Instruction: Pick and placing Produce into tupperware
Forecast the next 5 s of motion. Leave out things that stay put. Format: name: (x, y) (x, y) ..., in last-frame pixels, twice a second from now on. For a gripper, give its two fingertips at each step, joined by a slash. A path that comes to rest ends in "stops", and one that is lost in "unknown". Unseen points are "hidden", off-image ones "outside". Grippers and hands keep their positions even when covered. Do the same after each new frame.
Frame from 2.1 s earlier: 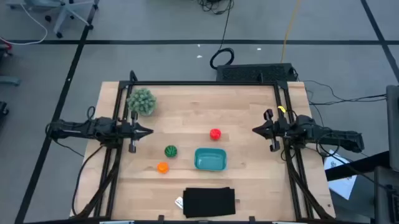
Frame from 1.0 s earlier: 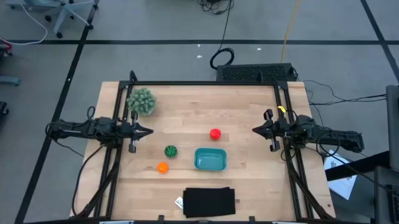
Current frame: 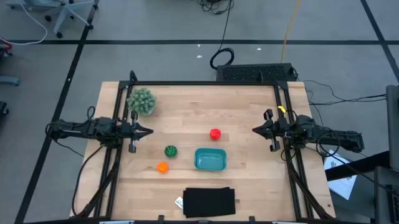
robot's left gripper: (154, 131)/(154, 132) (154, 131)/(154, 132) (153, 130)/(153, 132) (152, 130)/(152, 131) (157, 134)/(157, 135) (158, 129)/(158, 130) (166, 125)/(166, 126) (174, 118)/(174, 119) (174, 117)/(174, 118) (172, 124)/(172, 125) (164, 124)/(164, 125)

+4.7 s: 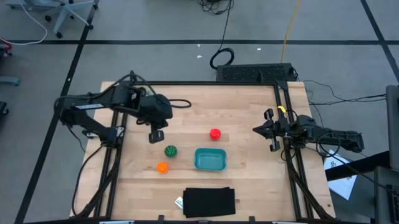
robot's left gripper: (167, 124)/(167, 125) (164, 125)/(164, 126) (165, 124)/(165, 125) (165, 123)/(165, 134) (172, 129)/(169, 146) (175, 141)/(171, 157) (174, 143)/(171, 158) (179, 138)/(170, 151) (177, 142)/(165, 148) (179, 140)/(172, 153) (178, 143)/(183, 158)

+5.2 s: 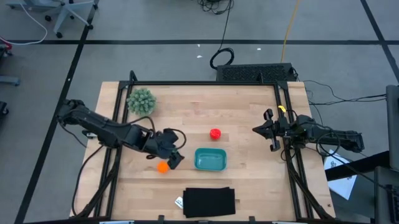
robot's left gripper: (176, 146)/(184, 158) (173, 146)/(184, 154) (174, 146)/(186, 152) (166, 149)/(180, 154) (168, 148)/(181, 155) (164, 146)/(177, 154) (165, 145)/(178, 152) (163, 146)/(178, 152) (166, 148)/(180, 153) (169, 149)/(183, 155) (170, 151)/(184, 158)

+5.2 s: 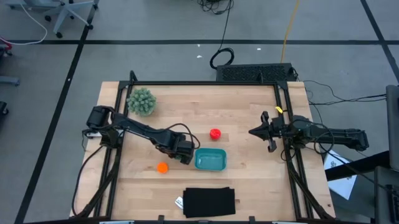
green toy watermelon: (177, 154) (178, 154) (181, 148) (186, 138) (193, 135) (199, 140) (199, 140) (202, 139) (207, 142) (207, 145) (206, 147)
robot's left gripper: (172, 152)/(184, 159) (175, 153)/(183, 158) (176, 152)/(184, 158) (179, 140)/(188, 146) (194, 135)/(198, 144) (200, 137)/(202, 147) (200, 134)/(199, 148) (205, 129)/(205, 143) (211, 135)/(209, 147) (207, 138)/(205, 150) (204, 145)/(202, 157)

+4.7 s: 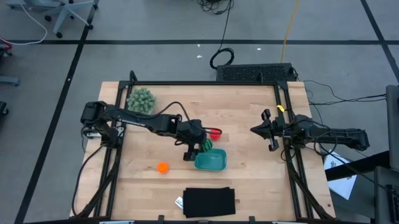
green toy watermelon: (205, 146) (206, 149) (206, 153) (207, 156) (207, 159) (208, 160) (208, 158) stops
robot's left gripper: (205, 139)/(203, 152) (205, 146)/(204, 158) (203, 150)/(205, 162) (204, 151)/(208, 162) (203, 155)/(208, 165) (205, 157)/(209, 168) (205, 155)/(208, 166) (206, 151)/(208, 163) (204, 153)/(206, 164) stops

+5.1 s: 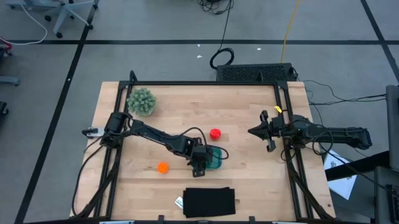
robot's left gripper: (204, 155)/(205, 166) (204, 153)/(205, 166) (205, 153)/(206, 166) (205, 152)/(206, 166) (211, 154)/(210, 167) (210, 156)/(210, 159) (207, 157)/(207, 157) (196, 137)/(196, 137) (181, 116)/(181, 116) (169, 134)/(169, 134) (168, 116)/(168, 116)

